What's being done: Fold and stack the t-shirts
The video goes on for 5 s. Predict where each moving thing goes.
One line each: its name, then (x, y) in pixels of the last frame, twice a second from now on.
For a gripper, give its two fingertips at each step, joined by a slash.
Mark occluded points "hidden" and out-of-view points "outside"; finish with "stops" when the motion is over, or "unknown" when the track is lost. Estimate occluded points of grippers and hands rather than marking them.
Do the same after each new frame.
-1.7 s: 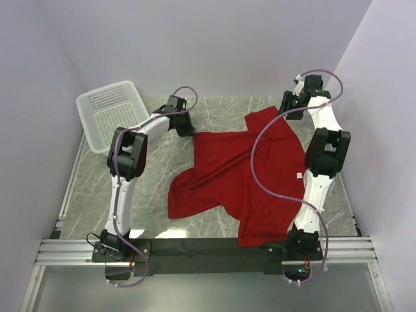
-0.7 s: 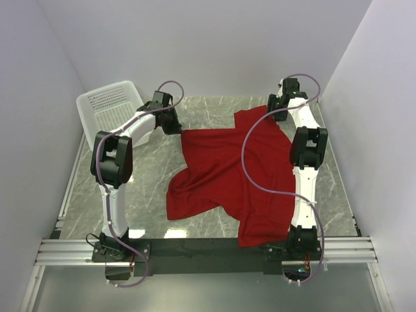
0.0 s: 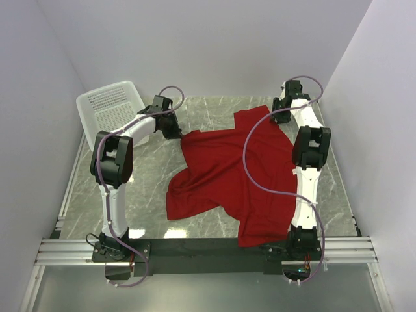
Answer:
red t-shirt: (240, 173) (241, 178) (242, 183) (242, 184) (242, 184) (242, 184) (242, 184) (241, 181) (247, 156) (255, 110) (251, 106)
robot's left gripper: (183, 137)/(183, 137) (182, 141)/(182, 141) (179, 157)/(179, 157) (178, 159)/(178, 159) (179, 159)/(179, 159) (180, 158)/(180, 158) (180, 158)/(180, 158) (183, 137)/(183, 137) (178, 114)/(178, 114) (144, 55)/(144, 55) (100, 35)/(100, 35)
robot's right gripper: (270, 123)/(275, 124) (271, 132)/(271, 132) (275, 151)/(275, 151) (279, 147)/(286, 148) (278, 140)/(284, 142) (276, 140)/(281, 141) (279, 141)/(280, 141) (279, 130)/(279, 130) (309, 67)/(309, 67) (385, 23)/(385, 23) outside

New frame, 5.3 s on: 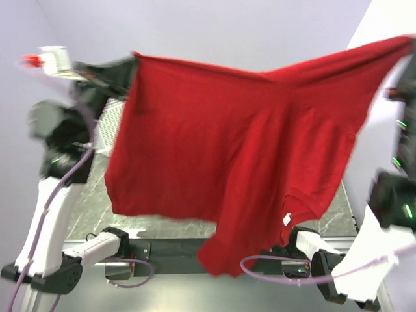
red t-shirt: (237, 143) (231, 204) (230, 203) (230, 203) (230, 203) (230, 203) (231, 205) (235, 213) stops
robot's left gripper: (138, 56)/(138, 56) (201, 137)/(201, 137) (204, 133)/(213, 132) (192, 121)/(203, 118) (197, 135)/(206, 133) (200, 143)/(201, 142) (207, 151)/(207, 151) (200, 176)/(212, 181) (212, 178)/(221, 182) (218, 184)/(224, 188) (218, 185)/(224, 188)
robot's right gripper: (413, 34)/(413, 34) (315, 124)/(315, 124) (314, 122)/(314, 122) (311, 124)/(311, 124) (310, 127)/(310, 127) (309, 127)/(309, 127) (307, 130)/(307, 130) (306, 136)/(306, 136) stops

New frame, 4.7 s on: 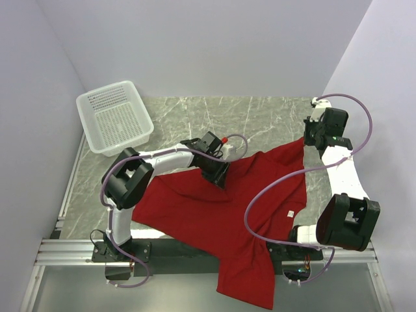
red t-shirt: (235, 213) (235, 213) (235, 213) (237, 183) (251, 126) (253, 120) (242, 144) (246, 168) (239, 172) (232, 174) (227, 171)
robot's left gripper: (218, 185)/(224, 188) (219, 186)/(223, 189) (222, 188)/(222, 188) (200, 126)/(200, 126) (152, 41)/(152, 41) (40, 11)/(40, 11) (101, 28)/(101, 28) (175, 97)/(175, 97) (181, 99)/(181, 99) (180, 99)/(180, 99) (172, 93)/(172, 93)
robot's right gripper: (305, 136)/(305, 136) (305, 136)/(305, 136) (305, 137)/(305, 137) (309, 112)/(309, 112) (365, 33)/(365, 33) outside outside (302, 111)/(302, 111) (306, 106)/(306, 106) (310, 98)/(310, 98) (299, 99)/(299, 99)

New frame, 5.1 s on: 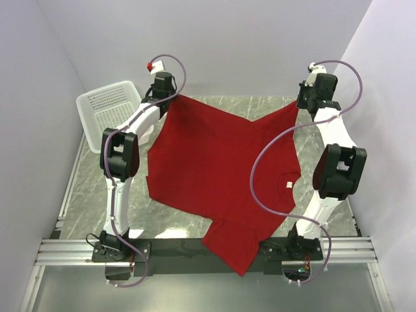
red t-shirt: (226, 171) (225, 172) (224, 173) (224, 175) (222, 179) (220, 184) stops
robot's left gripper: (171, 92)/(171, 92) (173, 96)/(173, 96) (169, 101)/(169, 101) (167, 99)/(167, 99) (165, 103)/(165, 103) (163, 110)/(163, 110) (162, 115)/(162, 115) (161, 116)/(161, 116) (158, 117)/(164, 116) (154, 111)/(164, 109) (137, 101)/(154, 98)
robot's right gripper: (297, 100)/(297, 100) (293, 104)/(293, 104) (291, 112)/(291, 112) (291, 124)/(291, 124) (291, 133)/(291, 133) (288, 149)/(288, 149) (284, 161)/(284, 161) (282, 165)/(282, 165) (278, 170)/(278, 170) (275, 177)/(275, 177) (268, 194)/(275, 186)

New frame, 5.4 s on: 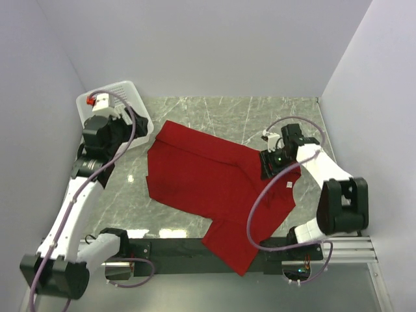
red t-shirt: (220, 187) (220, 187) (220, 187) (220, 187) (220, 187) (220, 187) (220, 187) (220, 187) (222, 185) (227, 182) (246, 168)
robot's left gripper: (126, 123)/(146, 119) (121, 134)/(143, 129) (123, 134)/(144, 129) (123, 135)/(144, 129) (125, 135)/(146, 130) (126, 137)/(147, 131) (131, 142)/(150, 137) (132, 143)/(152, 138) (135, 144)/(154, 138) (135, 144)/(154, 139) (136, 138)/(155, 133)
robot's right gripper: (261, 178)/(270, 176) (257, 169)/(264, 168) (256, 169)/(261, 168) (257, 168)/(257, 168) (245, 186)/(245, 186) (235, 185)/(238, 182) (289, 155)/(298, 155) (293, 159)/(302, 161) (293, 163)/(298, 164) (296, 158)/(296, 158) (306, 127)/(306, 127)

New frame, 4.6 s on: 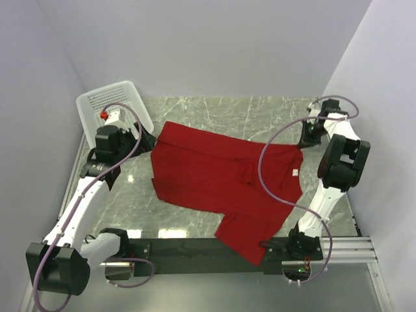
red t-shirt: (228, 181) (249, 166) (255, 161) stops
robot's left gripper: (136, 144)/(155, 138) (136, 138)/(155, 132) (141, 139)/(158, 133) (155, 168)/(170, 162) (121, 166)/(138, 153) (111, 172)/(128, 157) (111, 172)/(127, 157) (111, 172)/(127, 157) (112, 172)/(128, 157) (116, 172)/(133, 158) (143, 187)/(155, 177)
robot's right gripper: (299, 147)/(299, 147) (307, 123)/(307, 123) (301, 110)/(312, 110) (245, 156)/(250, 147) (184, 186)/(185, 181) (182, 185)/(184, 182) (184, 184)/(186, 181) (185, 183)/(186, 180) (181, 189)/(181, 189) (174, 201)/(175, 200) (220, 165)/(222, 159)

